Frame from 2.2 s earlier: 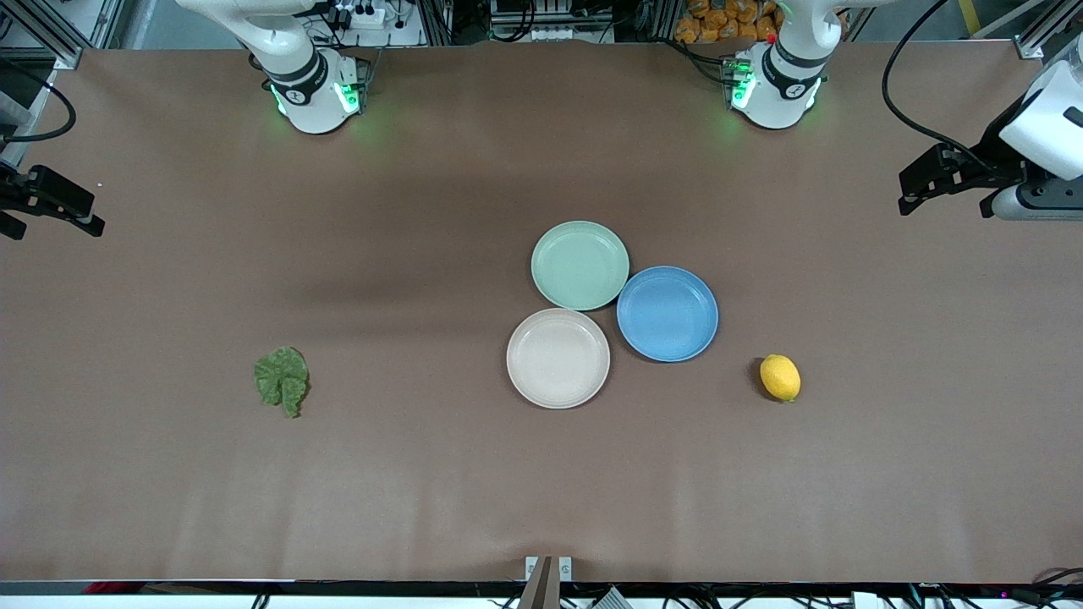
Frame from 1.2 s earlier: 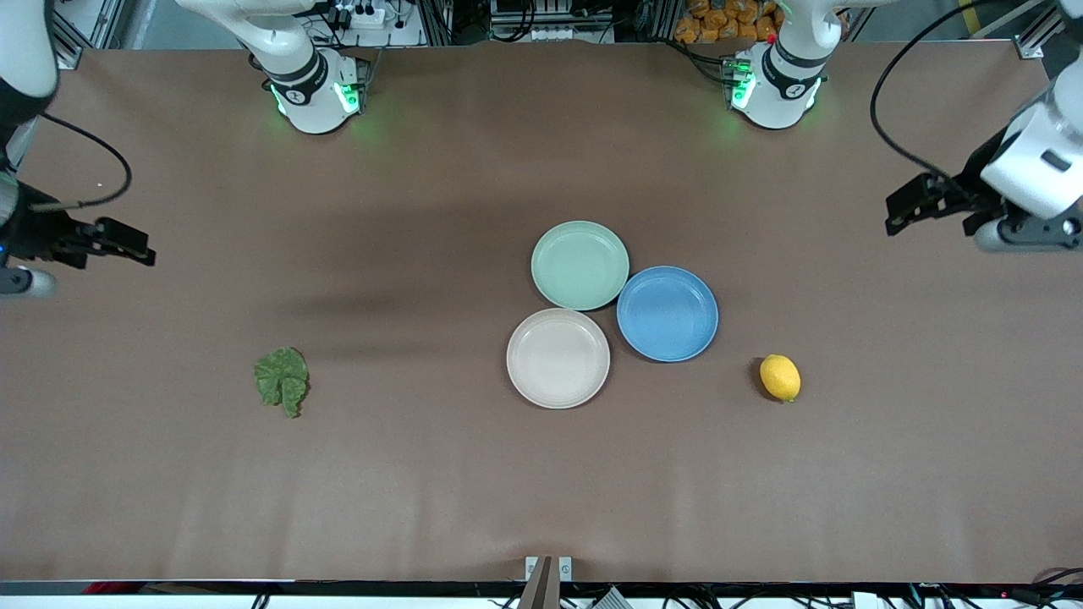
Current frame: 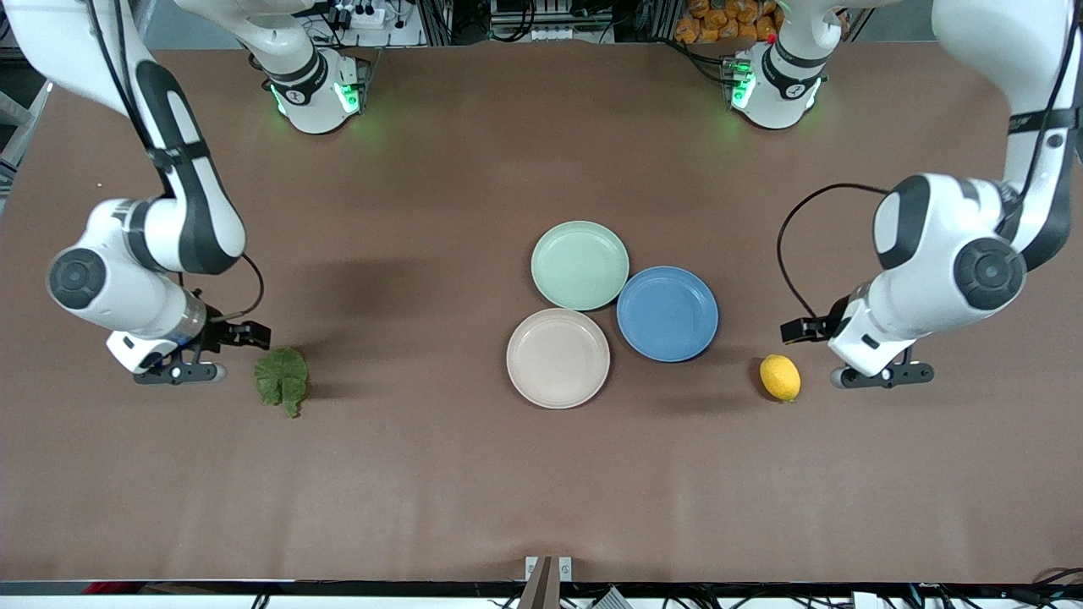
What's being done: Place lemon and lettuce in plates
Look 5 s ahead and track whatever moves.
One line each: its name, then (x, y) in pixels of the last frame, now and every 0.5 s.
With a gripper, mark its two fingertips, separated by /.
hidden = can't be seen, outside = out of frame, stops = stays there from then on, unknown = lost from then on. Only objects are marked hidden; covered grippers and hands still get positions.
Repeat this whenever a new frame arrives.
yellow lemon: (780, 377) (780, 377) (781, 378) (784, 383) (787, 390) (780, 401) (749, 401) (685, 384) (628, 365) (581, 352) (573, 349)
green lettuce leaf: (281, 379) (281, 379) (280, 380) (276, 380) (270, 379) (246, 358) (238, 330) (234, 293) (278, 262) (364, 242) (445, 228)
robot's left gripper: (787, 340)/(839, 336) (770, 358)/(817, 353) (765, 367)/(810, 362) (757, 370)/(800, 365) (767, 382)/(798, 378) (759, 395)/(791, 390) (727, 397)/(758, 389) (663, 380)/(694, 370) (612, 365)/(641, 353) (558, 349)/(586, 338) (551, 357)/(591, 341)
robot's right gripper: (219, 348)/(265, 345) (251, 369)/(288, 369) (259, 374)/(293, 374) (273, 376)/(283, 376) (271, 375)/(272, 375) (247, 350)/(248, 350) (239, 321)/(240, 321) (231, 282)/(232, 282) (279, 248)/(280, 248) (376, 230)/(377, 230) (451, 212)/(452, 212)

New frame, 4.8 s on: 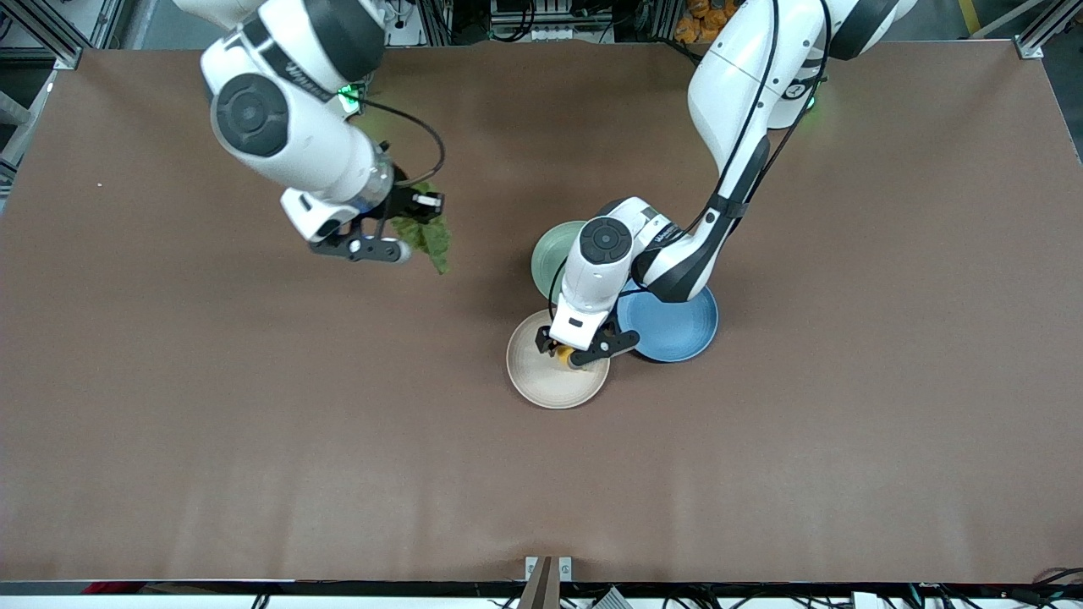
green lettuce leaf: (421, 228) (490, 227) (536, 233) (565, 245) (571, 261) stops
robot's left gripper: (551, 351)/(587, 337) (583, 382)/(624, 362) (698, 411)/(741, 391) (776, 412)/(819, 393) (764, 382)/(805, 365) (776, 335)/(818, 318) (798, 311)/(839, 292) (792, 308)/(835, 291) (816, 300)/(869, 288) (844, 274)/(906, 264) (876, 227)/(946, 222)
robot's right gripper: (422, 216)/(423, 216) (494, 217)/(495, 217) (551, 225)/(552, 225) (567, 238)/(568, 238) (569, 253)/(580, 257) (554, 258)/(592, 273) (483, 225)/(530, 236) (351, 215)/(404, 224) (198, 228)/(256, 227) (91, 211)/(159, 209) (39, 204)/(115, 203)

